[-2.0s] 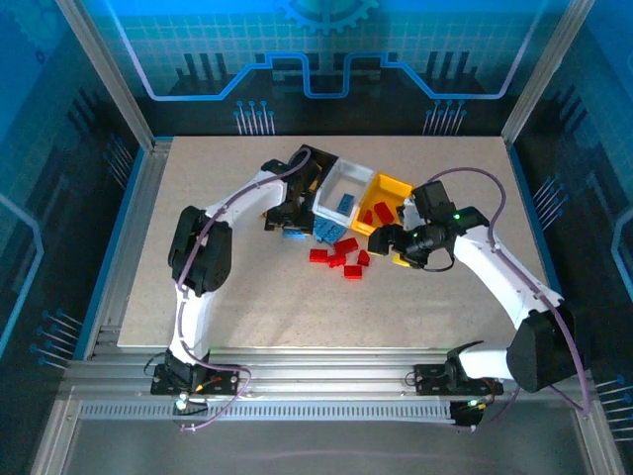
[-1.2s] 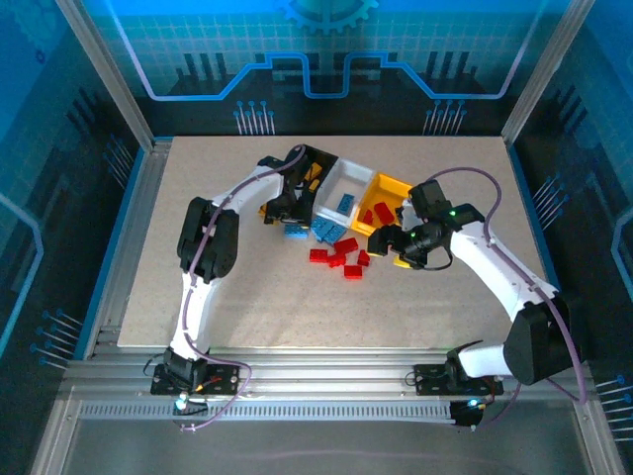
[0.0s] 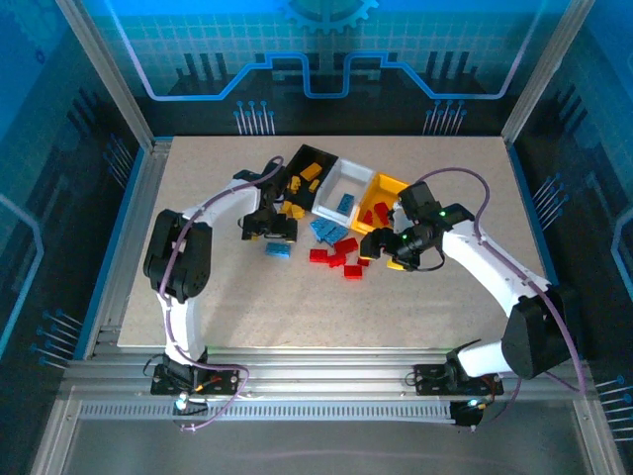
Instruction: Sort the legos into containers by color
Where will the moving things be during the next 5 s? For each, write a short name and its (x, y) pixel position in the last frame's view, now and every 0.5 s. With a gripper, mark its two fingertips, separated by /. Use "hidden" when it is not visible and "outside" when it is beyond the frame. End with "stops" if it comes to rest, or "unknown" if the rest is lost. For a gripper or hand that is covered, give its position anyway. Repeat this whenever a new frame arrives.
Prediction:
blue lego brick: (278, 250) (278, 250) (276, 251) (307, 211) (342, 187) (335, 193) (335, 192) (335, 191) stops
robot's left gripper: (258, 240)/(287, 241) (264, 247)/(291, 249) (267, 248)/(287, 250) (298, 203)/(317, 196) (335, 193)/(355, 181) (314, 190)/(341, 179) (250, 200)/(281, 199) (249, 209)/(270, 213) (253, 211)/(273, 213) (262, 207)/(271, 209) (259, 212)/(268, 211)

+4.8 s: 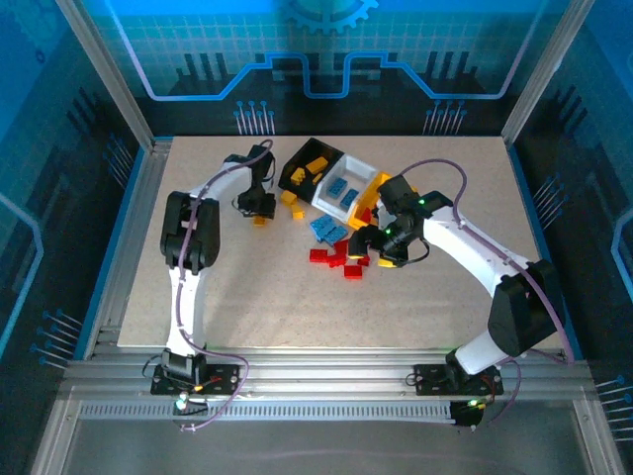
yellow lego brick: (260, 217) (281, 179) (301, 176) (313, 174) stops
yellow lego brick: (297, 212) (297, 212) (297, 212) (297, 212) (297, 212) (297, 212) hidden hidden hidden hidden (284, 210)
robot's left gripper: (257, 217)/(266, 218) (277, 179)/(285, 174) (304, 166)/(311, 157) (299, 174)/(312, 160) (287, 197)/(306, 191) (286, 212)/(304, 208) (289, 212)/(306, 208) (287, 222)/(300, 219) (284, 226)/(296, 224) (273, 213)/(292, 209) (277, 212)/(295, 208)
robot's right gripper: (353, 256)/(378, 263) (352, 254)/(377, 261) (363, 252)/(388, 260) stops

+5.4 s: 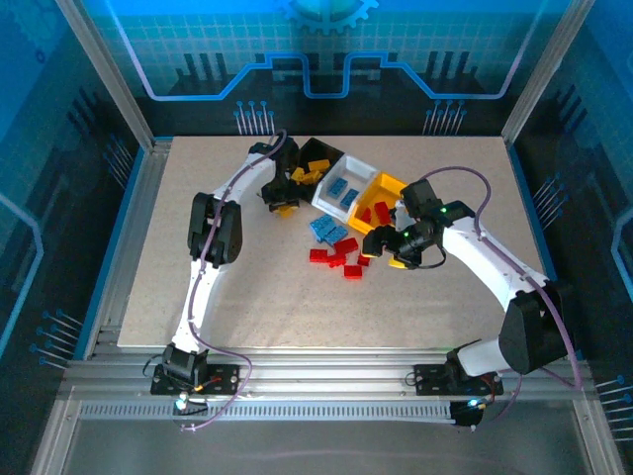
yellow lego brick: (285, 210) (279, 220) (301, 176) (313, 168) stops
yellow lego brick: hidden hidden (286, 198) (286, 198) (286, 198) (284, 200) (283, 202) (282, 201) (283, 197) (287, 190) (302, 168)
robot's left gripper: (281, 211)/(291, 209) (275, 221)/(286, 218) (298, 170)/(307, 165) (296, 176)/(313, 166) (278, 193)/(296, 194) (278, 197)/(296, 200) (276, 193)/(294, 197) (277, 201)/(289, 204) (271, 212)/(280, 213) (285, 183)/(294, 179) (298, 165)/(305, 160)
robot's right gripper: (365, 253)/(388, 262) (365, 253)/(389, 262) (367, 252)/(390, 261) (370, 253)/(393, 263) (367, 255)/(390, 265) (364, 254)/(388, 263) (359, 257)/(384, 264) (355, 261)/(380, 268) (351, 261)/(377, 267) (359, 260)/(384, 268) (373, 259)/(397, 268)

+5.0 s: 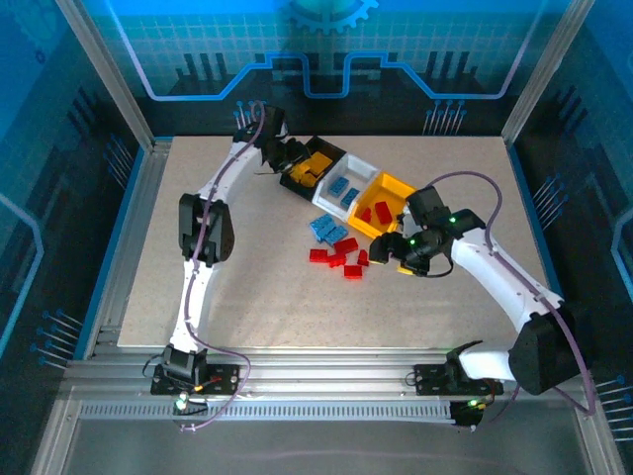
red lego brick: (353, 272) (353, 272) (353, 272) (353, 272) (353, 272) (354, 268) (355, 257) (356, 247) (359, 213) (368, 195) (386, 209)
robot's left gripper: (298, 165)/(305, 160) (294, 170)/(308, 160) (282, 186)/(300, 178) (264, 244)/(289, 233) (251, 263)/(282, 250) (248, 271)/(278, 258) (246, 274)/(276, 262) (246, 274)/(276, 261) (247, 272)/(277, 259) (244, 280)/(273, 265) (248, 280)/(276, 263)
robot's right gripper: (373, 259)/(397, 268) (374, 259)/(398, 268) (372, 260)/(396, 267) (343, 274)/(370, 273) (341, 281)/(369, 279) (341, 277)/(365, 274) (345, 273)/(362, 271) (345, 259)/(362, 260) (342, 187)/(357, 195) (364, 190)/(379, 197) (368, 197)/(389, 205)

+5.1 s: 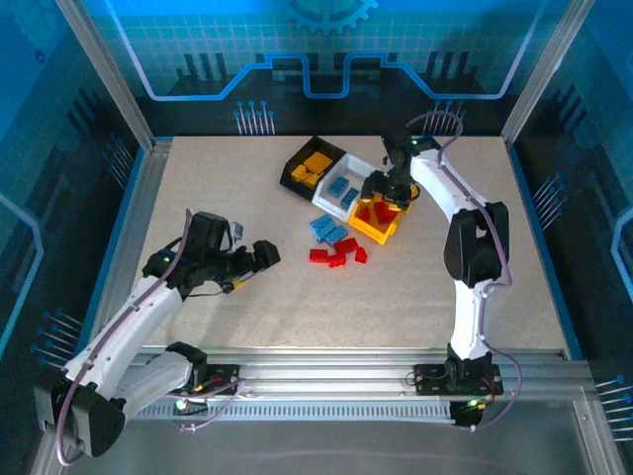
red lego brick: (361, 255) (361, 255) (362, 255) (363, 256) (363, 257) (363, 258) (364, 256) (365, 251) (370, 243) (382, 230) (389, 223)
yellow container: (382, 207) (382, 207) (382, 207) (382, 207) (382, 207) (382, 207) (382, 207) (382, 207) (384, 208) (389, 212) (393, 214)
robot's left gripper: (250, 276)/(277, 260) (254, 277)/(280, 260) (251, 278)/(276, 262) (250, 280)/(275, 264) (253, 279)/(278, 261) (253, 281)/(278, 262) (254, 280)/(279, 261) (254, 280)/(279, 261) (254, 281)/(280, 263) (252, 284)/(279, 266) (264, 279)/(294, 266)
robot's right gripper: (366, 201)/(388, 208) (350, 250)/(374, 250) (353, 254)/(372, 254) (357, 254)/(369, 254) (355, 234)/(367, 236) (349, 237)/(369, 239) (353, 259)/(373, 259) (360, 261)/(369, 260) (365, 215)/(375, 217) (377, 210)/(386, 212) (382, 216)/(403, 218)

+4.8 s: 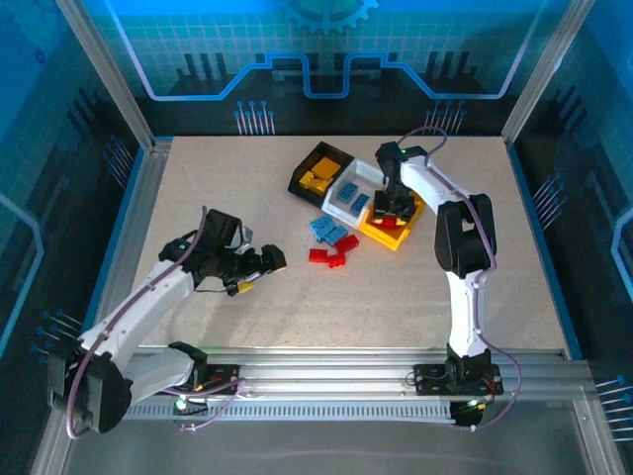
yellow lego brick: (322, 171) (320, 178) (318, 183) stops
red lego brick: (336, 260) (336, 260) (336, 260) (324, 258) (321, 268) (322, 269) (322, 269) (326, 268) (353, 233) (390, 215) (390, 219)
robot's left gripper: (255, 283)/(283, 267) (273, 272)/(305, 262) (249, 270)/(279, 257) (238, 286)/(268, 271) (238, 288)/(268, 273) (238, 290)/(268, 275) (237, 290)/(267, 275) (237, 291)/(266, 275) (241, 291)/(271, 275) (247, 293)/(277, 280) (257, 283)/(290, 279)
robot's right gripper: (380, 221)/(396, 223) (366, 226)/(390, 227) (333, 259)/(359, 254) (320, 258)/(344, 253) (317, 267)/(341, 262) (311, 268)/(337, 263) (311, 273)/(334, 268) (316, 271)/(332, 267) (347, 225)/(364, 224) (381, 213)/(397, 215) (379, 215)/(401, 217)

